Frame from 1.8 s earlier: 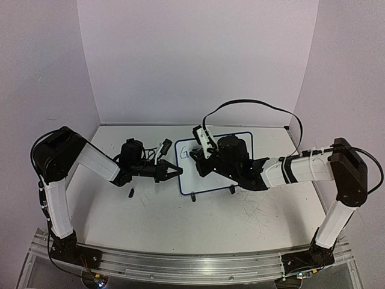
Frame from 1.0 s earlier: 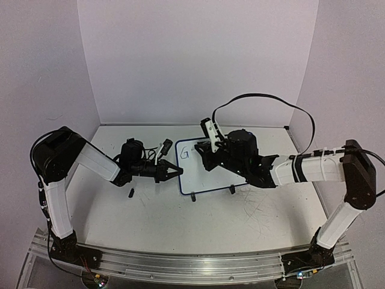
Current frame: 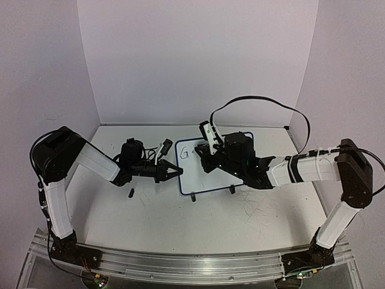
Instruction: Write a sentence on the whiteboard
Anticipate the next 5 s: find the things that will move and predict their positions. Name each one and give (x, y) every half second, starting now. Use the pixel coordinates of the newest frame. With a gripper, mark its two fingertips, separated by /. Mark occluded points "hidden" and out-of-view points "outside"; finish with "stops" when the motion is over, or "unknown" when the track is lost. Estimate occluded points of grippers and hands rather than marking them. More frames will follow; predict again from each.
whiteboard marker: (199, 149) (198, 151) (197, 153) (202, 152) (202, 148) (198, 150) (199, 149) (201, 149) (206, 144) (207, 146) (206, 148)
robot's right gripper: (197, 148)/(198, 147) (195, 148)/(197, 147) (195, 151)/(197, 150) (201, 153)/(202, 152) (201, 149)/(202, 148) (195, 150)/(197, 149) (197, 147)/(198, 147) (201, 148)/(202, 148) (202, 148)/(204, 147) stops

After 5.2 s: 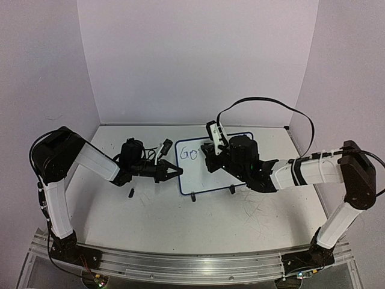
whiteboard marker: (205, 148) (205, 149) (205, 151) (205, 153) (206, 154) (209, 152) (209, 150) (206, 148) (206, 148) (214, 143) (216, 145)
robot's right gripper: (203, 147)/(204, 146) (202, 147)/(204, 147) (203, 149)/(205, 149) (204, 152)/(205, 151) (205, 153)/(207, 153) (208, 151)/(210, 150) (208, 148)/(209, 147) (204, 148)/(206, 147) (202, 148)/(203, 147) (214, 140)/(216, 140) (214, 145)/(216, 144)

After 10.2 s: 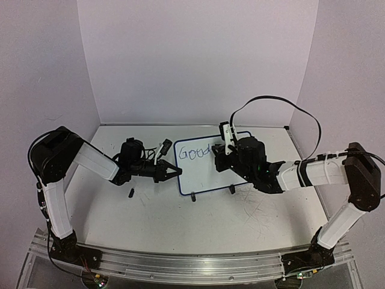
whiteboard marker: (216, 148) (225, 139) (234, 133) (234, 140) (233, 140) (234, 144) (230, 143) (228, 142) stops
robot's left gripper: (181, 172)/(181, 172) (181, 172)/(181, 172) (177, 171)/(180, 174) (174, 168)/(180, 173) (171, 169)/(178, 169) (176, 172)/(181, 172) (181, 171)/(182, 172) stops
robot's right gripper: (214, 147)/(216, 147) (217, 149)/(219, 149) (229, 135)/(230, 135) (230, 141)/(231, 140) (229, 139)/(231, 138) (231, 144)/(232, 143) (225, 143)/(227, 143) (223, 145)/(225, 144) (224, 142)/(225, 142) stops

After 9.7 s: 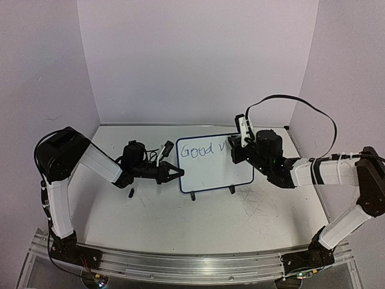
whiteboard marker: (232, 139) (234, 139) (233, 141) (233, 140) (233, 141) (233, 141) (233, 143) (234, 147) (236, 145) (241, 140) (239, 142)
robot's right gripper: (230, 138)/(231, 138) (231, 138)/(232, 137) (231, 140)/(233, 139) (231, 140)/(233, 139) (231, 141)/(232, 140) (232, 141)/(233, 140) (232, 142)/(233, 142) (232, 146)/(234, 146) (233, 145)/(234, 144) (238, 139)/(239, 138) (236, 142)/(238, 141)

